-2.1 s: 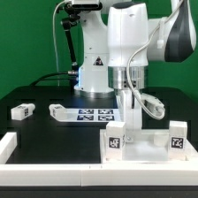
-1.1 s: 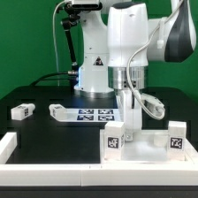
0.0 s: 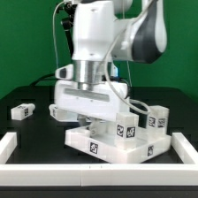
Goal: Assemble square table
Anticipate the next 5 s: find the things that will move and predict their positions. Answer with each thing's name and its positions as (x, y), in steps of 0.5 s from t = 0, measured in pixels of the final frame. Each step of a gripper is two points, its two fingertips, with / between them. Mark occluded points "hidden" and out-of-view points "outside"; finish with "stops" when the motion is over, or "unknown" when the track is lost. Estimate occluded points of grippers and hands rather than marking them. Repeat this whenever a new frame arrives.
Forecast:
white square tabletop with attached legs: (118, 140) (115, 138) (111, 135) (107, 134) (102, 137) (103, 139) (119, 142) (142, 148) (145, 152) stops
gripper: (89, 134)/(91, 135) (76, 138)/(79, 138) (79, 139)/(81, 139) (84, 143)/(86, 143) (88, 146)/(90, 146) (111, 155)/(111, 154) (126, 156)/(126, 155) (157, 163)/(157, 162) (157, 164)/(155, 162) (158, 167)/(153, 159) (155, 165)/(151, 157)

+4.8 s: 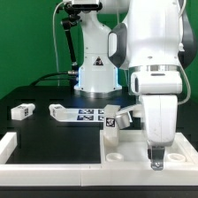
gripper: (157, 167)/(153, 159) (137, 132)/(137, 127) (113, 110)/(127, 110) (88, 97)/(112, 97) (73, 97)/(102, 96) (78, 102)/(103, 97) (75, 107)/(98, 101) (56, 102)/(78, 96) (58, 106)/(80, 100) (49, 99)/(71, 94) (53, 110)/(74, 106)

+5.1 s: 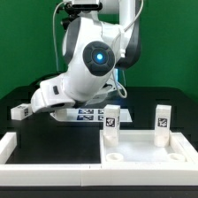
white table leg: (58, 112) (58, 112) (62, 112) (62, 112) (66, 86) (75, 76) (83, 72) (97, 70) (140, 68) (135, 77) (158, 96)
gripper: (53, 112)/(74, 108) (52, 114)/(72, 109) (57, 113)/(67, 111) (57, 112)/(66, 109) (62, 82)/(72, 80) (67, 80)/(78, 78) (85, 65)/(96, 64) (94, 66)/(106, 65) (134, 62)/(148, 61) (115, 63)/(129, 64) (154, 91)/(168, 88)

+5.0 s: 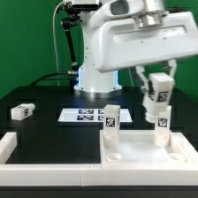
white table leg: (158, 96) (172, 94) (164, 114) (172, 112) (175, 124) (181, 131) (181, 133) (178, 135) (179, 139) stops
gripper: (154, 91)/(168, 88) (165, 88)/(180, 86) (157, 107)/(173, 106) (164, 105)/(180, 102) (165, 119)/(181, 117) (175, 126)/(191, 124) (174, 126)/(189, 124) (169, 129)/(185, 127) (170, 133)/(186, 131) (171, 132)/(187, 131) (169, 133)/(185, 132)

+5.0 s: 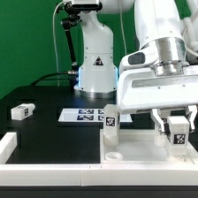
white table leg: (178, 140) (175, 140) (175, 140) (175, 140) (175, 140) (174, 140) (175, 139) (180, 139) (181, 139) (184, 140) (182, 140)
gripper: (169, 133)/(185, 132) (164, 136)/(192, 134) (160, 137)/(195, 134) (164, 131)/outside (156, 136)/(193, 129) (166, 134)/(183, 132) (168, 132)/(182, 133) (179, 130)/(187, 133) (178, 129)/(192, 134) (169, 130)/outside (170, 133)/outside

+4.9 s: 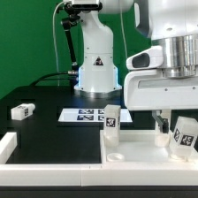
white table leg: (183, 140) (177, 140) (176, 140) (176, 140) (175, 140) (176, 140) (176, 140) (177, 140) (178, 141) stops
gripper: (167, 132)/outside (173, 133)/(189, 134) (187, 133)/(195, 137) (184, 132)/outside (174, 131)/outside (158, 137)/(196, 135) (167, 136)/(184, 136) (168, 134)/(176, 138) (168, 134)/(176, 138) (158, 134)/(193, 136) (162, 134)/(195, 133)

